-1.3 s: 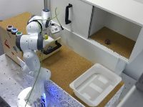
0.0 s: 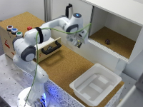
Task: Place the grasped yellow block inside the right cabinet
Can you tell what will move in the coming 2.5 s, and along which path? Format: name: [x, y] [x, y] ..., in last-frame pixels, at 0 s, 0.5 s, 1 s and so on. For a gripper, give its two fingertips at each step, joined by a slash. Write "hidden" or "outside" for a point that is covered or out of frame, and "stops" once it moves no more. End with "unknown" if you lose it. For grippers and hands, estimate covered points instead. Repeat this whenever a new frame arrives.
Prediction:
yellow block: [79, 41] [94, 47] [107, 46] [111, 46] [113, 46] [116, 45]
gripper: [80, 42]/[78, 41] [96, 47]/[94, 45] [109, 45]/[107, 44] [116, 45]/[114, 44] [118, 44]/[114, 42] [115, 40]/[108, 36]

